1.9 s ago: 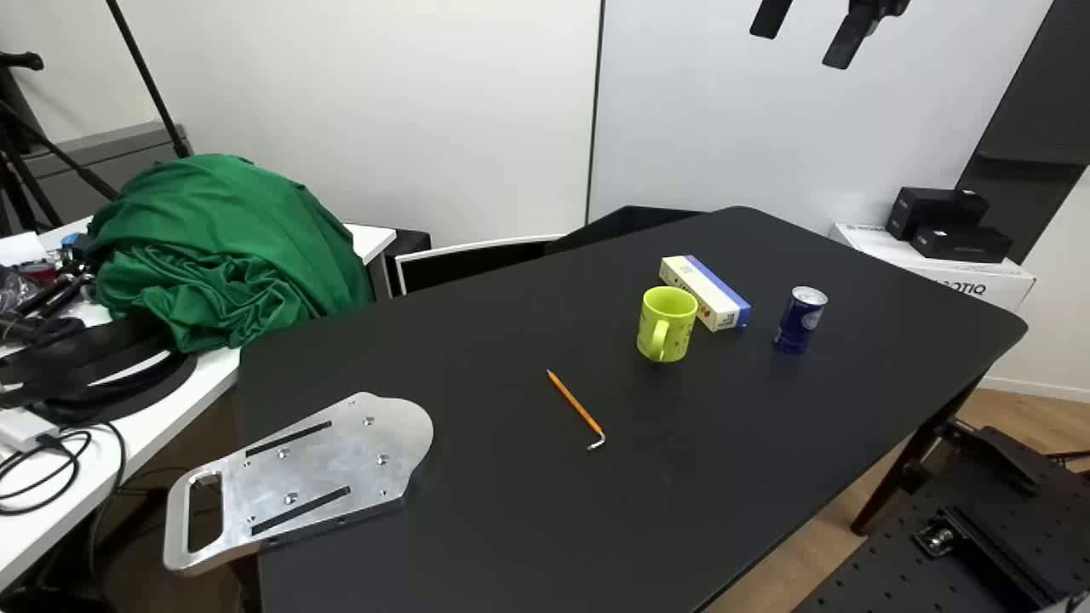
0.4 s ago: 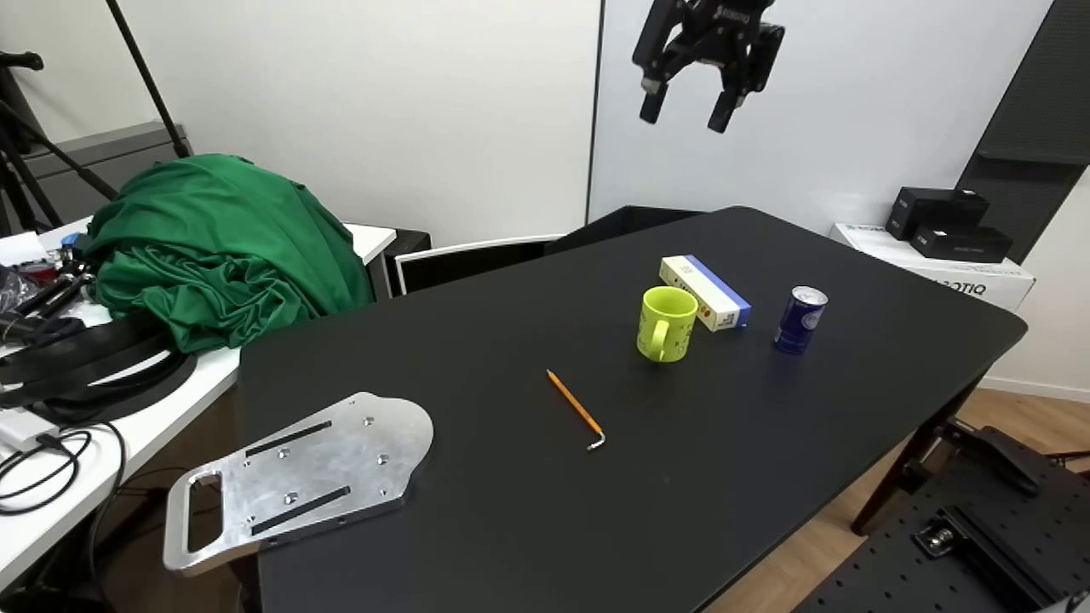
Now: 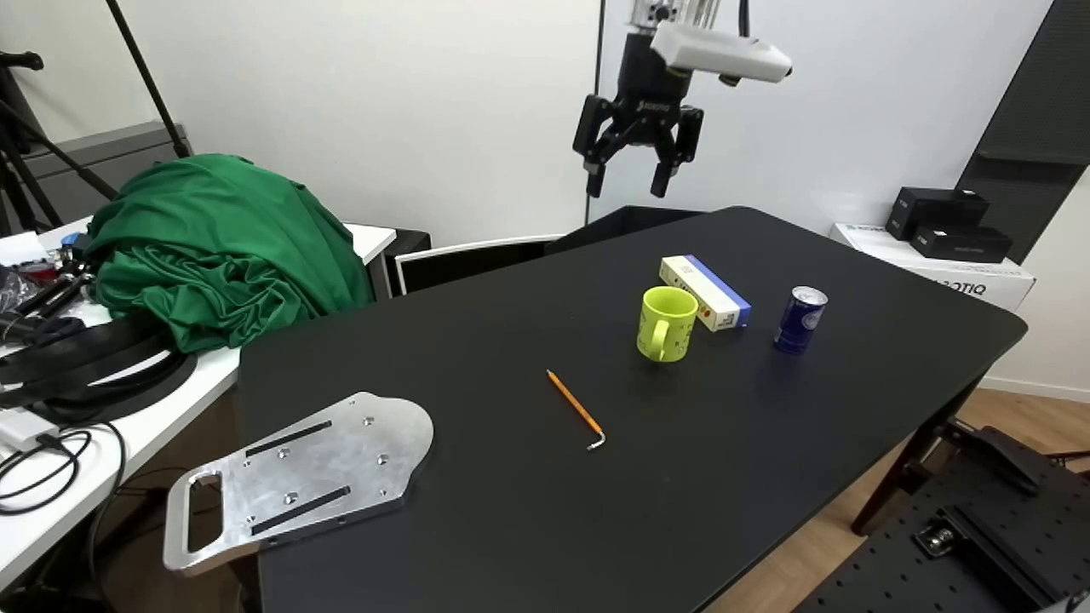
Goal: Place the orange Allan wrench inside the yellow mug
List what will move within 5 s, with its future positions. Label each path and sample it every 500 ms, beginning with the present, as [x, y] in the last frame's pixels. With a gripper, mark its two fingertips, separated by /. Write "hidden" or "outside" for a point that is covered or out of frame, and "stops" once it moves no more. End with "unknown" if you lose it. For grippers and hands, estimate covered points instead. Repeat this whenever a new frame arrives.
gripper: [654, 193]/[595, 193] [594, 253]/[536, 255] [572, 289]/[515, 295] [567, 314]/[511, 323] [568, 316]/[513, 326] [595, 355]/[541, 368] [594, 367]/[542, 379] [586, 363]/[536, 378] [585, 363]/[536, 378] [587, 366]/[539, 382] [579, 372]/[549, 382]

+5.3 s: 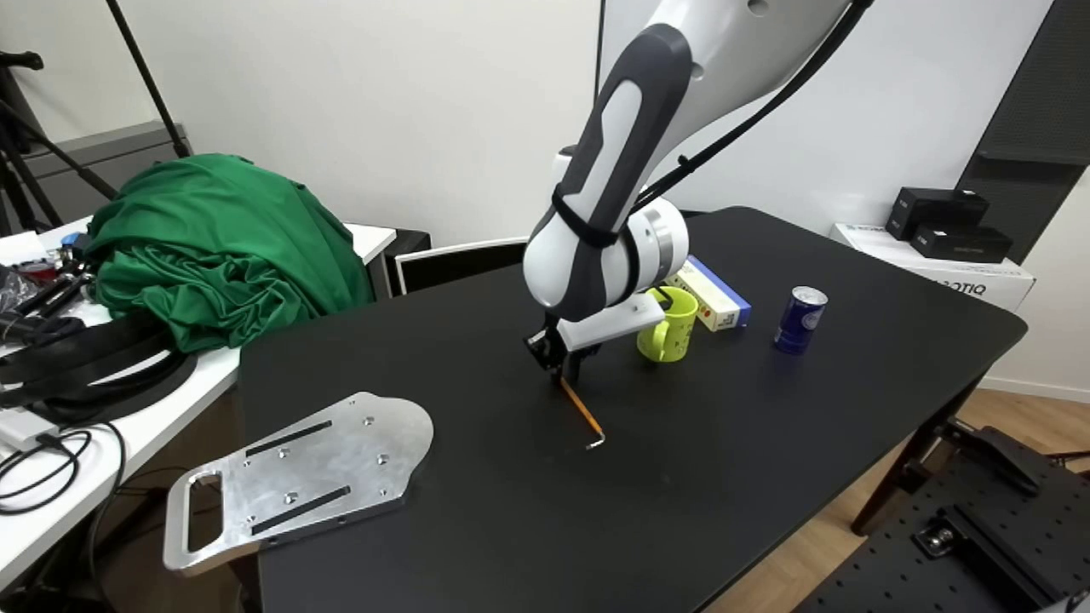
orange Allen wrench: [581, 407] [587, 401] [598, 356] [608, 308] [614, 253] [613, 227] [612, 206] [656, 209] [684, 226] [689, 231] [691, 234]
gripper: [571, 373]/[556, 379] [571, 373]/[566, 374] [599, 330]/[594, 331] [601, 290]/[596, 290] [609, 225]/[604, 224] [612, 190]/[607, 189] [613, 171]/[608, 169] [662, 175]/[657, 174] [689, 194]/[684, 193] [697, 213]/[692, 213] [693, 201]/[688, 201]

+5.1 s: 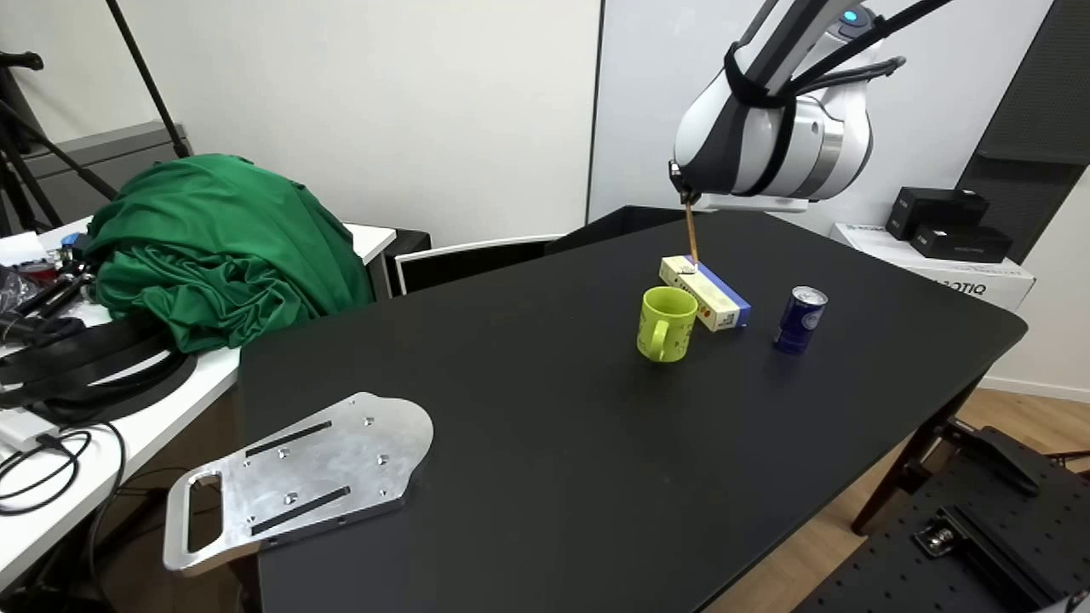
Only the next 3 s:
orange Allen wrench: [691, 235] [683, 246] [675, 257] [668, 268] [667, 285] [665, 298] [666, 306]
gripper: [689, 198]/[685, 197] [675, 208]/[670, 208] [667, 219]/[662, 219] [661, 227]/[656, 227] [658, 237]/[653, 237] [654, 255]/[649, 256] [654, 262]/[646, 263]

